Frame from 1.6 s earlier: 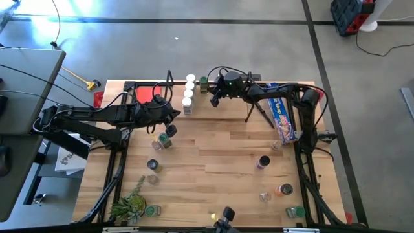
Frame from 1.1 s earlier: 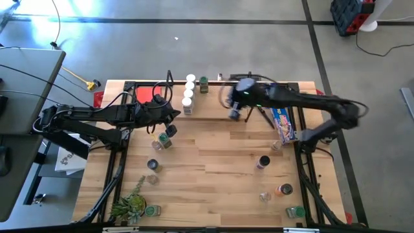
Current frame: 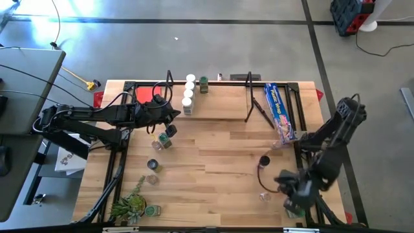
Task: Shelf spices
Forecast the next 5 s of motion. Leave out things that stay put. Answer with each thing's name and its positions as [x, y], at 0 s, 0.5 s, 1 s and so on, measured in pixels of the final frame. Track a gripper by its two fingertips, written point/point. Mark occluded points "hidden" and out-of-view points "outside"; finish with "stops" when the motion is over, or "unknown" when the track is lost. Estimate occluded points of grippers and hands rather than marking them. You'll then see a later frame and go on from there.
robot's right gripper: [291, 200]/[291, 200] [309, 217]/[314, 208] [300, 217]/[308, 208] [297, 217]/[305, 207] [299, 215]/[308, 206] [295, 213]/[304, 204] [298, 212]/[304, 206] [290, 230]/[295, 222] [239, 183]/[241, 174] [214, 157]/[214, 148] [204, 153]/[203, 142]

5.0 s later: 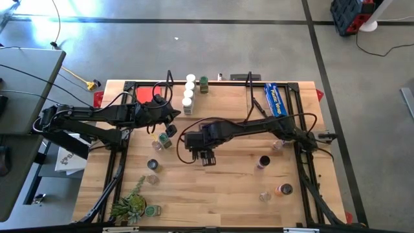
green-lidded spice jar: hidden [195, 150] [195, 150] [195, 150] [195, 150] [195, 151] [202, 127] [205, 111] [205, 105] stops
robot's right gripper: [204, 153]/[203, 142] [209, 155]/[207, 143] [213, 158]/[214, 148] [204, 152]/[206, 141] [191, 153]/[194, 140] [188, 153]/[192, 143] [197, 131]/[199, 122] [200, 110]/[200, 103] [201, 106]/[201, 96] [205, 100]/[206, 90] [204, 122]/[204, 120]

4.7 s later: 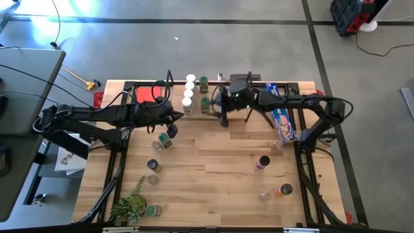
green-lidded spice jar: [205, 105] [205, 105] [205, 104] [205, 100] [206, 97] [205, 96] stops
robot's right gripper: [206, 114]/[206, 106] [204, 118]/[204, 117] [203, 110]/[203, 109] [200, 105]/[200, 105] [200, 99]/[200, 99] [206, 108]/[206, 107] [208, 100]/[209, 99] [209, 95]/[209, 95] [211, 93]/[211, 93] [206, 104]/[206, 104] [205, 101]/[205, 101]

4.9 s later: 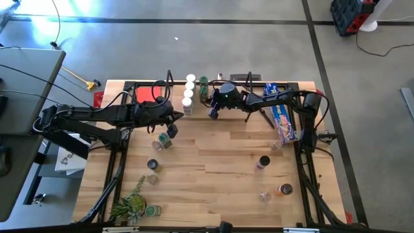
green-lidded spice jar: [165, 140] [165, 140] [165, 140] [165, 140] [167, 141] [172, 141] [178, 142] [181, 142] [183, 141] stops
robot's left gripper: [184, 114]/[184, 114] [183, 114]/[183, 114] [183, 113]/[183, 114] [183, 114]/[183, 114] [179, 119]/[179, 119] [156, 128]/[156, 128] [162, 140]/[162, 140] [176, 140]/[176, 140] [177, 136]/[177, 136] [170, 141]/[170, 141] [184, 149]/[184, 149]
robot's right gripper: [205, 102]/[205, 101] [205, 99]/[205, 99] [203, 98]/[203, 98] [199, 102]/[199, 102] [201, 119]/[201, 118] [201, 121]/[201, 120] [200, 123]/[201, 122] [208, 128]/[208, 127] [221, 121]/[221, 121] [206, 125]/[205, 124] [206, 143]/[205, 137]

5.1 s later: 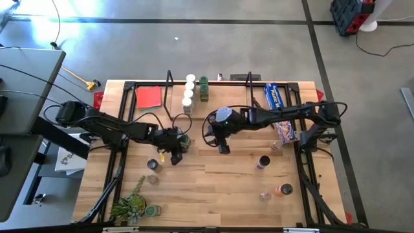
green-lidded spice jar: [184, 142] [186, 141] [204, 143] [216, 144] [216, 145] [216, 144] [209, 136] [192, 137] [183, 156] [183, 157] [203, 160]
robot's left gripper: [186, 152]/[186, 152] [180, 146]/[180, 146] [186, 150]/[186, 150] [187, 149]/[187, 149] [187, 149]/[187, 149] [187, 149]/[187, 149] [187, 149]/[187, 149] [183, 144]/[183, 144] [177, 149]/[177, 149] [176, 160]/[176, 160] [189, 164]/[189, 164]
robot's right gripper: [207, 143]/[205, 137] [208, 144]/[207, 137] [216, 144]/[215, 137] [215, 146]/[214, 138] [220, 150]/[212, 138] [218, 149]/[211, 140] [210, 142]/[207, 135] [199, 109]/[199, 105] [206, 129]/[206, 128] [207, 163]/[207, 162] [205, 160]/[206, 159]

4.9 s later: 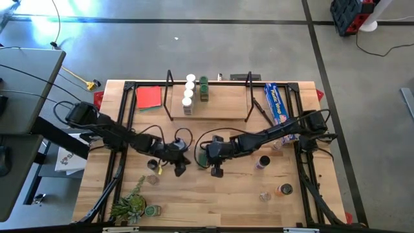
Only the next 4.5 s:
robot's left gripper: [190, 163]/[190, 163] [189, 162]/[189, 162] [198, 160]/[198, 160] [204, 160]/[204, 160] [195, 157]/[195, 157] [189, 153]/[191, 158] [199, 150]/[202, 164] [201, 155]/[202, 165] [201, 159]/[201, 168] [205, 158]/[206, 167]
robot's right gripper: [206, 161]/[206, 160] [207, 157]/[210, 149] [207, 161]/[212, 152] [203, 161]/[209, 153] [205, 162]/[207, 155] [202, 162]/[201, 154] [202, 161]/[201, 154] [203, 164]/[201, 156] [212, 163]/[213, 151] [215, 162]/[216, 149]

